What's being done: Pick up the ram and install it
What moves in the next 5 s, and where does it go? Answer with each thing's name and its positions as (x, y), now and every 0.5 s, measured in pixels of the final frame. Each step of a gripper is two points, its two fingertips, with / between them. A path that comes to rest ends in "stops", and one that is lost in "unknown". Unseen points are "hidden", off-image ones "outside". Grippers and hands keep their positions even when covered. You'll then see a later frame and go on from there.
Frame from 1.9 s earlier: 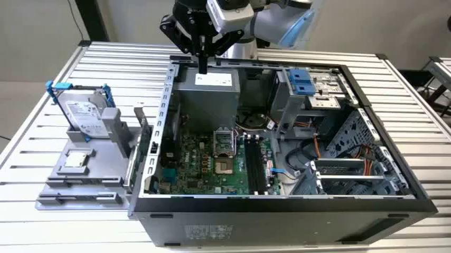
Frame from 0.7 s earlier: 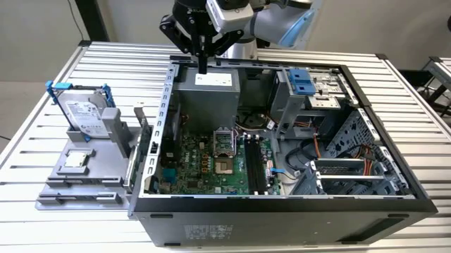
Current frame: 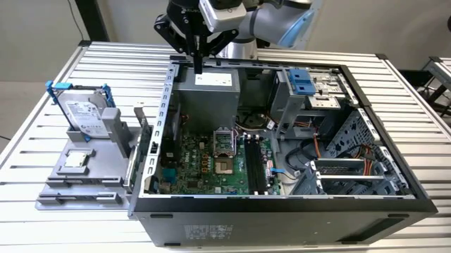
gripper: (199, 71)/(199, 71) (193, 71)/(193, 71) (187, 71)/(187, 71) (180, 70)/(180, 70) (172, 70)/(172, 70) (164, 70)/(164, 70) (156, 70)/(156, 70) (148, 69)/(148, 69) (138, 69)/(138, 69) (129, 69)/(129, 69) (120, 69)/(120, 69)

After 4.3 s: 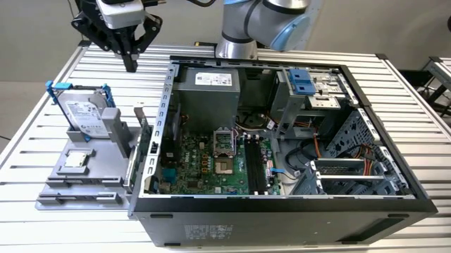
gripper: (133, 69)/(133, 69) (124, 69)/(124, 69) (115, 68)/(115, 68) (105, 68)/(105, 68) (96, 68)/(96, 68) (87, 68)/(87, 68) (78, 67)/(78, 67) (72, 67)/(72, 67) (66, 67)/(66, 67) stops

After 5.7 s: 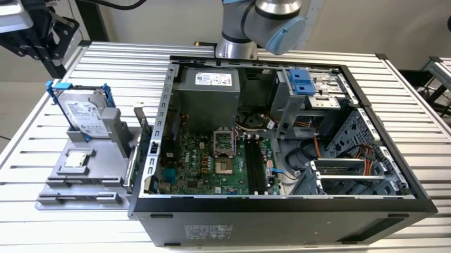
gripper: (59, 75)/(59, 75) (55, 80)/(55, 80) (51, 85)/(51, 85) (46, 92)/(46, 92) (42, 95)/(42, 95) (38, 101)/(38, 101) (33, 108)/(33, 108) (27, 116)/(27, 116) (24, 121)/(24, 121) stops

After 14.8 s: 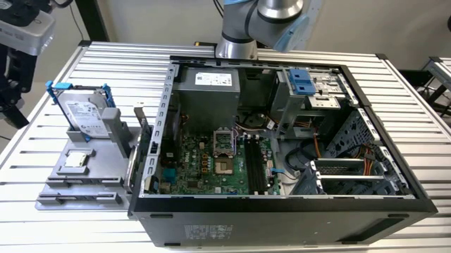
gripper: (18, 124)/(18, 124) (18, 124)/(18, 124) (18, 125)/(18, 125) (18, 125)/(18, 125) (18, 125)/(18, 125) (17, 126)/(17, 126) (17, 126)/(17, 126) (17, 127)/(17, 127) (17, 127)/(17, 127) (17, 127)/(17, 127) (25, 98)/outside

